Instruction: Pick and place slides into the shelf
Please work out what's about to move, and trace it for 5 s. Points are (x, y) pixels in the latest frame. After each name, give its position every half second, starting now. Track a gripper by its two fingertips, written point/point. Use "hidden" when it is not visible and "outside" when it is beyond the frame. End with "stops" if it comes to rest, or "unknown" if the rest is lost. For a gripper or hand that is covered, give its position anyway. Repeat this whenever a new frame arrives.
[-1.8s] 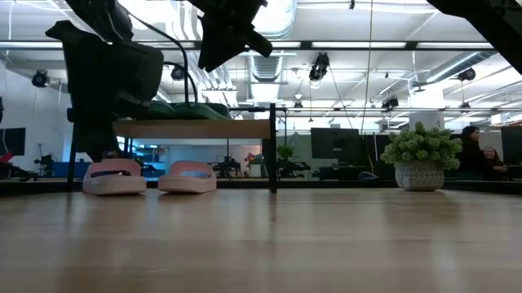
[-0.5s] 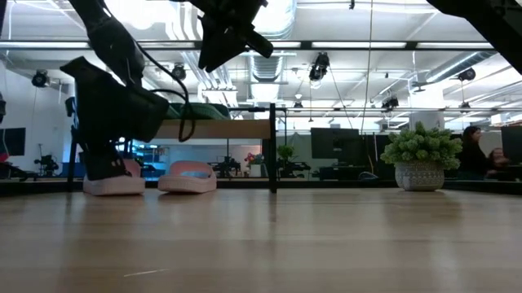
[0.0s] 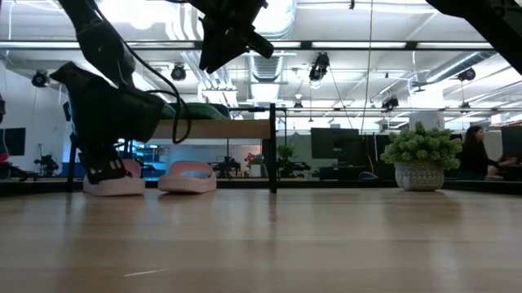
pink slide sandal: (114, 177) (123, 173) (135, 174) (138, 177) (144, 177) (144, 177) (144, 177) (143, 177) (144, 177) (148, 177) (153, 177)
pink slide sandal: (188, 177) (188, 177) (195, 177) (196, 177) (197, 177) (197, 177) (197, 177) (197, 177) (196, 177) (197, 177) (201, 177)
robot's left gripper: (100, 164)/(101, 166) (125, 150)/(125, 150) (136, 157)/(136, 157) (134, 164)/(137, 171) (143, 146)/(147, 151) (136, 126)/(137, 120) (133, 162)/(133, 162) (117, 178)/(117, 178) (109, 181)/(110, 181) (113, 182)/(113, 182) (124, 176)/(124, 176)
robot's right gripper: (203, 69)/(208, 71) (206, 73)/(211, 75) (207, 74)/(211, 76) (205, 72)/(209, 74) (204, 71)/(208, 73) (205, 72)/(209, 75) (210, 82)/(214, 84) (211, 83)/(215, 85) (209, 82)/(213, 83) (209, 82)/(213, 83) (190, 95)/(195, 98)

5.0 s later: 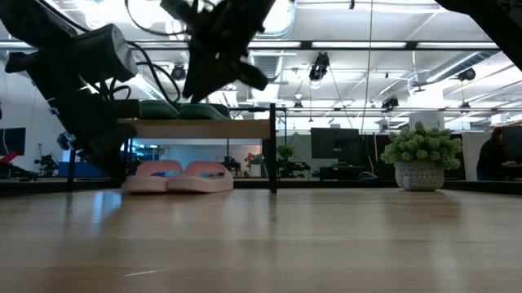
robot's left gripper: (124, 176)/(124, 176) (120, 159)/(120, 159) (122, 141)/(122, 141) (118, 143)/(118, 143) (112, 139)/(112, 139) (112, 138)/(112, 138) (111, 140)/(111, 140) (126, 151)/(126, 151) (125, 173)/(125, 173) (131, 189)/(131, 189) (140, 180)/(140, 180)
robot's right gripper: (190, 95)/(195, 98) (186, 157)/(191, 160) (195, 156)/(195, 156) (197, 165)/(197, 165) (189, 168)/(189, 168) (189, 178)/(189, 178) (197, 172)/(197, 172) (188, 115)/(188, 115) (237, 78)/(237, 78) (241, 88)/(241, 88) (242, 89)/(242, 89)

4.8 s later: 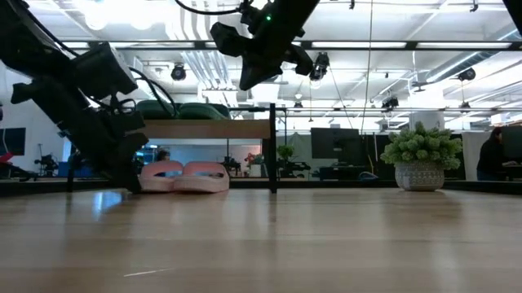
robot's left gripper: (139, 186)/(139, 186) (143, 159)/(143, 159) (148, 42)/(148, 42) (117, 6)/(117, 6) outside outside (108, 9)/(108, 9) (115, 41)/(115, 41) (116, 53)/(116, 53) (108, 42)/(108, 42) (118, 68)/(118, 68)
robot's right gripper: (242, 89)/(242, 89) (241, 88)/(241, 88) (236, 63)/(236, 63) (350, 2)/(350, 2) outside outside (404, 43)/(404, 43) (401, 60)/(401, 60) (398, 45)/(398, 45) (413, 44)/(413, 44) (401, 83)/(401, 83)

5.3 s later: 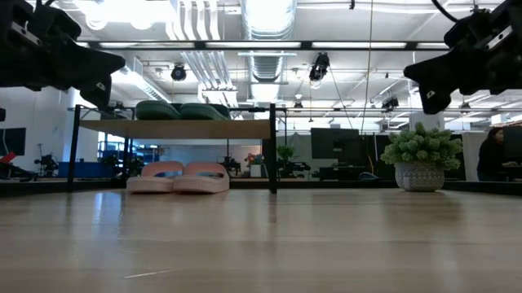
robot's right gripper: (405, 75)/(405, 75) (416, 71)/(416, 71) (421, 67)/(421, 67) stops

